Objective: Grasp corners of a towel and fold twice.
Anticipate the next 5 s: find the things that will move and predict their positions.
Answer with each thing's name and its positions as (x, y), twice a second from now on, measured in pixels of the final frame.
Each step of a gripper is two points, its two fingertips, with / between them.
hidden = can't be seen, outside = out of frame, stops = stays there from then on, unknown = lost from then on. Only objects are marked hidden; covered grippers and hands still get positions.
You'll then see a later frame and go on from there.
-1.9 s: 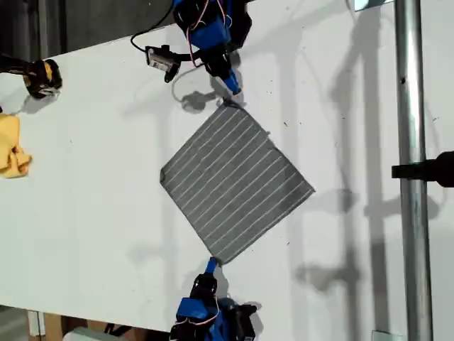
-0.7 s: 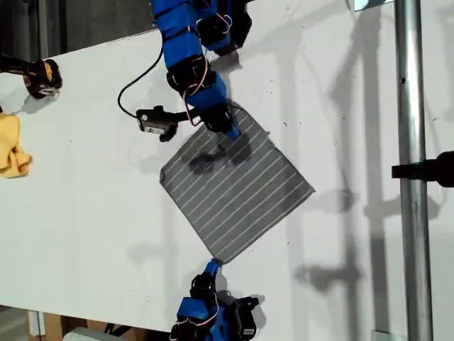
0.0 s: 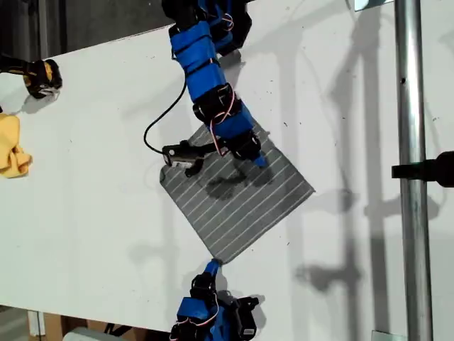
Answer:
gray striped towel: (232, 182) (232, 182) (232, 182) (231, 180) (230, 176) (229, 172) stops
robot's left gripper: (216, 257)/(216, 257) (218, 257)/(218, 257) (218, 257)/(218, 257) (218, 257)/(218, 257) (219, 257)/(219, 257) (219, 257)/(219, 257) (219, 257)/(219, 257) (219, 257)/(219, 257) (218, 259)/(218, 260) (219, 256)/(219, 256) (227, 251)/(214, 260)
robot's right gripper: (259, 163)/(259, 163) (273, 179)/(281, 191) (287, 182)/(297, 195) (296, 186)/(306, 198) (292, 173)/(302, 186) (280, 144)/(290, 157) (283, 148)/(288, 153) (289, 151)/(289, 151) (288, 151)/(288, 151) (287, 153)/(287, 153) (286, 156)/(286, 156)

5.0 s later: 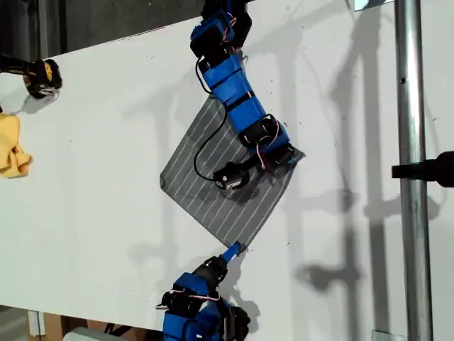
gray striped towel: (229, 171) (229, 171) (228, 170) (227, 172) (222, 168) (217, 163) (213, 156) (208, 149) (203, 141) (205, 149) (206, 154)
robot's left gripper: (227, 251)/(214, 260) (232, 248)/(218, 257) (230, 245)/(226, 248) (232, 248)/(231, 248) (229, 240)/(228, 241) (192, 226)/(192, 227) (172, 189)/(171, 189) (169, 181)/(169, 182) (164, 183)/(164, 184) (173, 192)/(173, 193) (185, 202)/(184, 203)
robot's right gripper: (286, 156)/(286, 156) (285, 157)/(285, 157) (285, 157)/(285, 157) (283, 162)/(283, 162) (284, 167)/(284, 167) (242, 145)/(242, 145) (213, 121)/(213, 121) (198, 100)/(198, 100) (194, 89)/(194, 89) (216, 105)/(216, 105) (227, 111)/(227, 111)

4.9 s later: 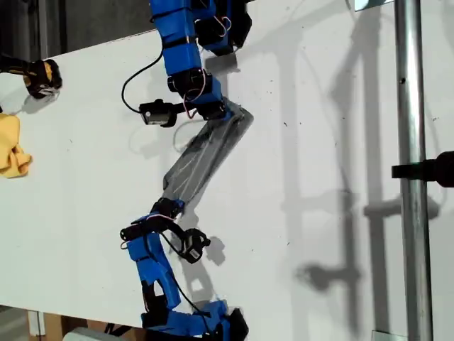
gray striped towel: (206, 153) (206, 155) (206, 156) (206, 156) (206, 156) (206, 156) (206, 156) (206, 157) (207, 157) (211, 149) (219, 129)
robot's left gripper: (183, 201)/(183, 202) (181, 205)/(176, 215) (168, 209)/(160, 224) (171, 216)/(165, 230) (181, 224)/(174, 238) (199, 249)/(194, 261) (211, 252)/(208, 258) (216, 252)/(213, 258) stops
robot's right gripper: (225, 111)/(225, 111) (228, 106)/(232, 122) (211, 94)/(212, 111) (226, 85)/(226, 88) (248, 98)/(242, 123) (250, 92)/(243, 120) (243, 91)/(234, 119) (241, 98)/(232, 121) (241, 111)/(236, 126) (236, 105)/(236, 106) (238, 78)/(238, 79)

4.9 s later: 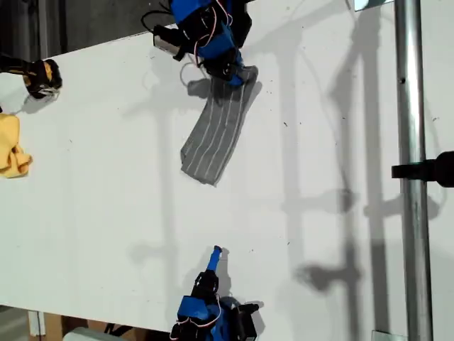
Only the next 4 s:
gray striped towel: (219, 128) (214, 135) (210, 143) (205, 150) (204, 153) (202, 156) stops
robot's right gripper: (239, 75)/(239, 76) (215, 117)/(215, 118) (199, 145)/(199, 145) (200, 157)/(199, 164) (187, 163)/(185, 172) (191, 164)/(188, 189) (180, 161)/(176, 186) (174, 120)/(174, 120) (212, 92)/(211, 93)

